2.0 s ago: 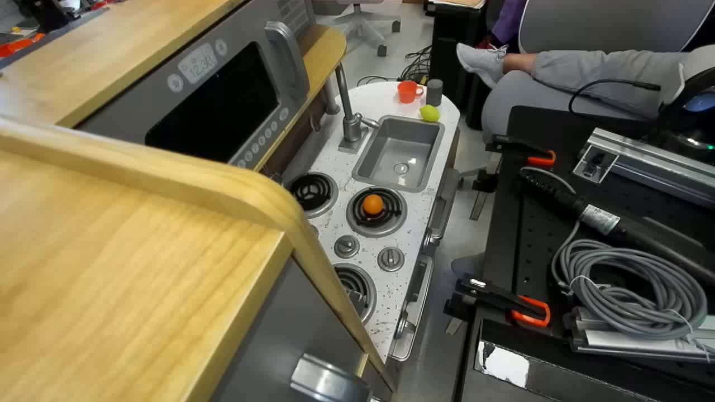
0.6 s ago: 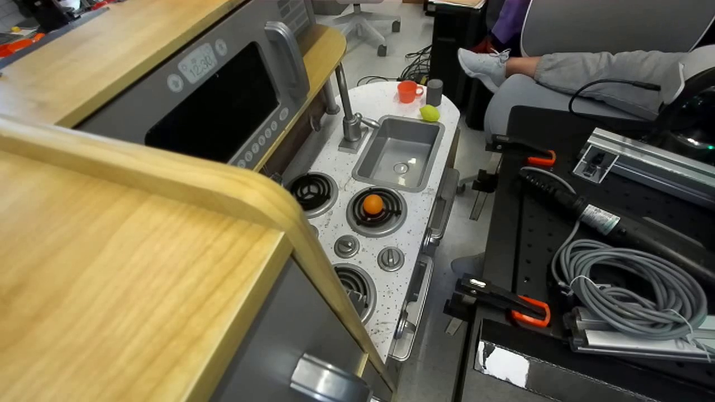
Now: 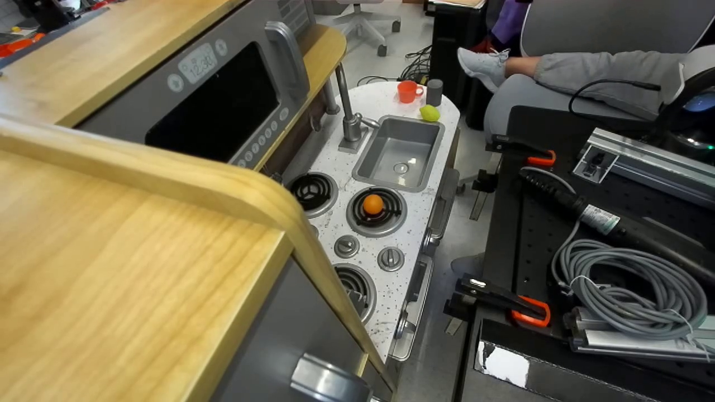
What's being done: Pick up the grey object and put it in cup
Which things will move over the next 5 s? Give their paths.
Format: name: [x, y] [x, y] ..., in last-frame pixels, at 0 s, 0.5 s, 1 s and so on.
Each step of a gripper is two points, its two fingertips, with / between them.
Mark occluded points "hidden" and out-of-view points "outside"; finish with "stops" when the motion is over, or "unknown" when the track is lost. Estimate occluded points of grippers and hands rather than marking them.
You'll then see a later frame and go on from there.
grey cylinder: [435, 92] [435, 92] [435, 92] [434, 92] [429, 91] [427, 90] [426, 86] [425, 82] [417, 60] [411, 68] [401, 77]
gripper: outside outside/[507, 24] [495, 39]/[485, 59] [469, 67]/[458, 85] [447, 70]/[436, 88] [442, 73]/[430, 90] [433, 83]/[422, 98] [427, 84]/[422, 92] [421, 65]/[416, 72] [413, 69]/[408, 76] [402, 76]/[398, 84]

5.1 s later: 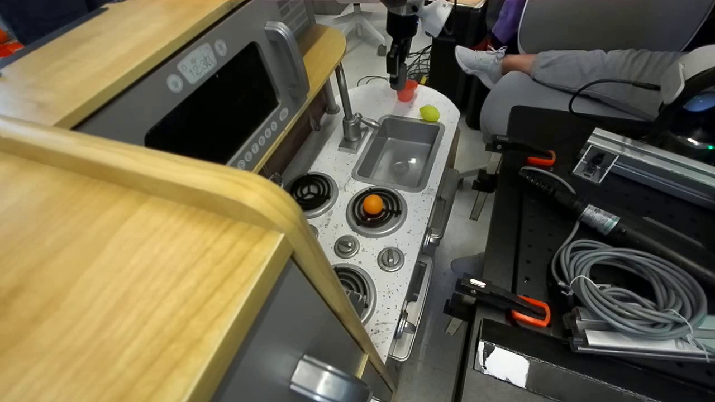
grey cylinder: [398, 77] [401, 74] [402, 76] [404, 78] [406, 78] [405, 78] [404, 78] [407, 73] [416, 60] [425, 48] [432, 47]
gripper: [398, 75]/[394, 83] [401, 72]/[398, 79] [402, 75]/[399, 83] [406, 75]/[402, 85] [410, 64]/[403, 81] [409, 65]/[402, 82] [406, 70]/[400, 85] [406, 74]/[403, 83] [403, 57]/[400, 66] [412, 26]/[408, 36] [441, 34]/[437, 45]

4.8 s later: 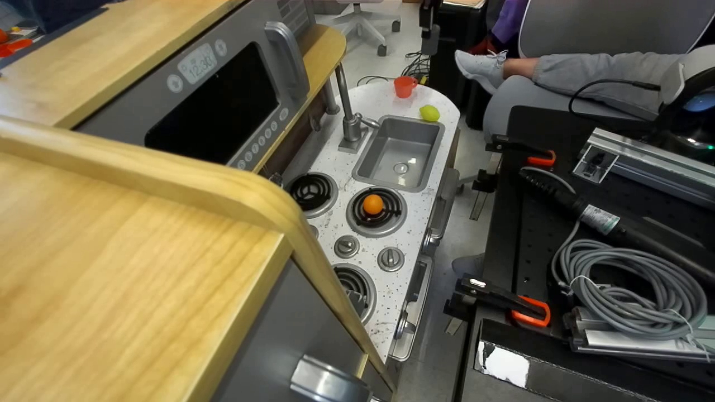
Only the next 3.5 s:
grey cylinder: [430, 40] [435, 57] [439, 73] [443, 88] [436, 93] stops
gripper: [432, 26]/[427, 37] [447, 47]/[442, 58] [451, 68]/[446, 79] [443, 75]/[438, 86] [437, 77]/[432, 90] [439, 61]/[428, 83] [454, 17]/[441, 40] outside/[457, 21]

